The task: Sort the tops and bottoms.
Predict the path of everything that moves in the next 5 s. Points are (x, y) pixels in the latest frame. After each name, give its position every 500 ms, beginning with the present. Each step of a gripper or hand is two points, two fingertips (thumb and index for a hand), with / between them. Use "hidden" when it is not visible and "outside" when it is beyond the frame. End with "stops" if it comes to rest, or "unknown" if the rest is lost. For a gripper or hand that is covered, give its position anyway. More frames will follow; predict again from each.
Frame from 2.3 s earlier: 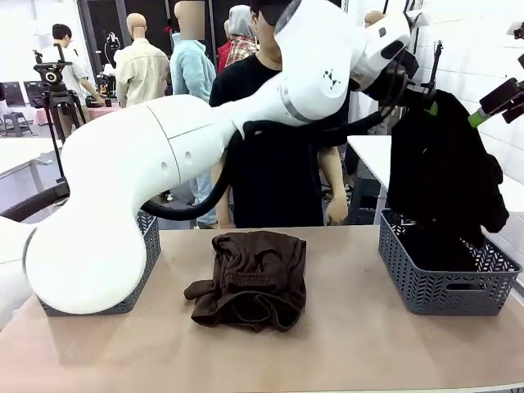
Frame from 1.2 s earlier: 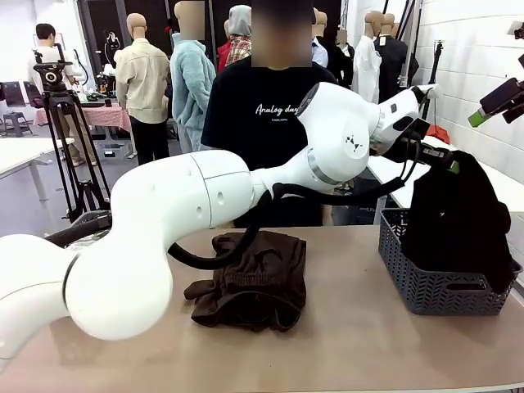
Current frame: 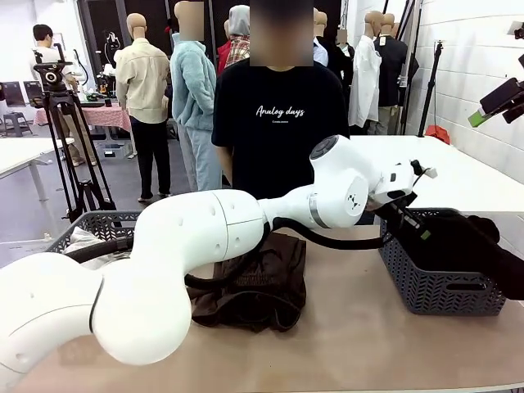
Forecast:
robot's left gripper: (429, 235)/(425, 232) (430, 237)/(417, 227) (434, 228)/(411, 211) (442, 222)/(418, 208) (440, 224)/(415, 209) (440, 225)/(416, 209) (437, 220)/(413, 204) (416, 183)/(393, 168) (393, 150)/(361, 138) (398, 146)/(363, 133) (384, 146)/(350, 133)

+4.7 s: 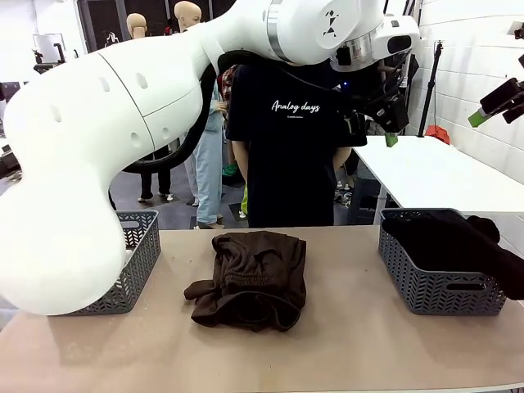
robot's left gripper: (393, 145)/(359, 131) (348, 143)/(316, 131) (275, 139)/(242, 127) (203, 213)/(169, 197) (191, 230)/(156, 211) (181, 216)/(145, 203) (121, 191)/(86, 178) (148, 193)/(115, 181) (157, 198)/(125, 187) (151, 196)/(118, 185) (151, 198)/(119, 186)
robot's right gripper: (507, 121)/(474, 123) (507, 121)/(474, 123) (507, 121)/(474, 123) (506, 121)/(474, 123) (506, 121)/(474, 123) (506, 121)/(474, 123) (506, 121)/(474, 123) (506, 121)/(474, 123) (506, 121)/(474, 123) (494, 117)/(463, 120) (374, 149)/(352, 152)

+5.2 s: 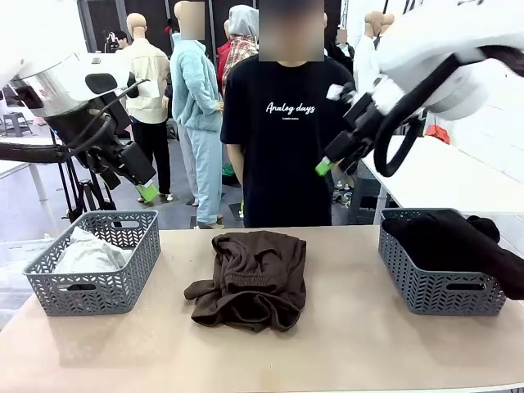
robot's right gripper: (343, 170)/(323, 171) (320, 209)/(302, 211) (318, 210)/(300, 212) (306, 212)/(288, 215) (277, 215)/(254, 218) (265, 224)/(241, 227) (273, 227)/(249, 235) (275, 238)/(250, 246) (284, 247)/(259, 255) (284, 253)/(259, 262) (278, 250)/(254, 260)

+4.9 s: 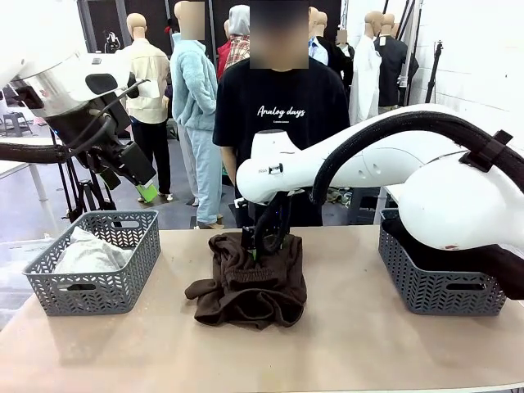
brown sweatpants: (253, 281) (253, 281) (253, 281) (252, 280) (253, 267) (255, 265) (257, 261) (281, 201) (274, 177) stops
robot's right gripper: (279, 250)/(255, 259) (275, 255)/(258, 262) (269, 257)/(263, 259) (264, 254)/(261, 254) (263, 208)/(260, 208) (266, 206)/(263, 207) (272, 193)/(269, 194) (284, 129)/(280, 130) (275, 99)/(271, 100) stops

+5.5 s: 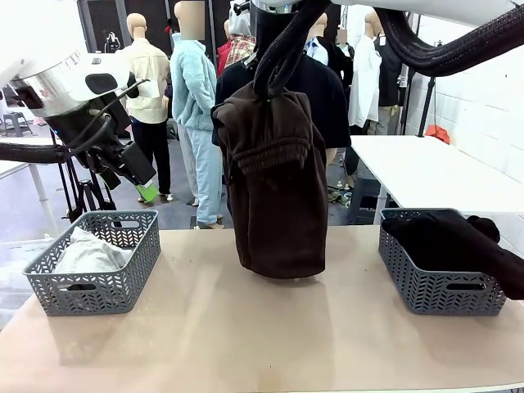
hand on the right: outside outside outside outside (356, 207)/(363, 211) (410, 147)/(419, 150) (414, 146)/(430, 161) (420, 145)/(435, 161) stops

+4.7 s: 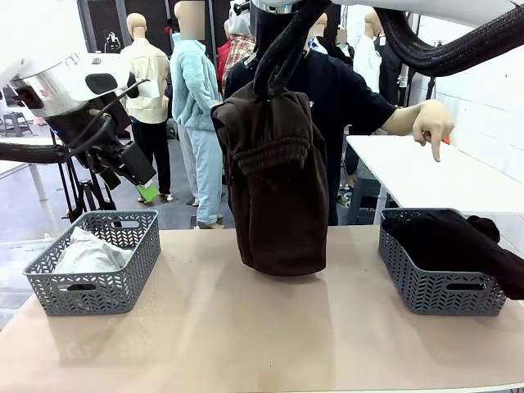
brown sweatpants: (274, 179) (277, 176) (282, 170) (362, 135) (413, 123) (415, 137) (440, 159) (449, 173) (448, 182) (447, 196) (444, 213)
hand on the right: (423, 145)/(438, 161) (421, 144)/(435, 161) (420, 144)/(434, 161) outside outside outside outside outside (341, 220)/(344, 225) outside outside
robot's right gripper: (275, 98)/(271, 99) (275, 98)/(271, 99) (288, 85)/(284, 86) (364, 25)/(358, 27) (430, 4)/(423, 6) (414, 15)/(407, 17) (455, 52)/(449, 52) (460, 81)/(455, 80) (463, 78)/(457, 77) (460, 115)/(456, 114) (435, 165)/(431, 164)

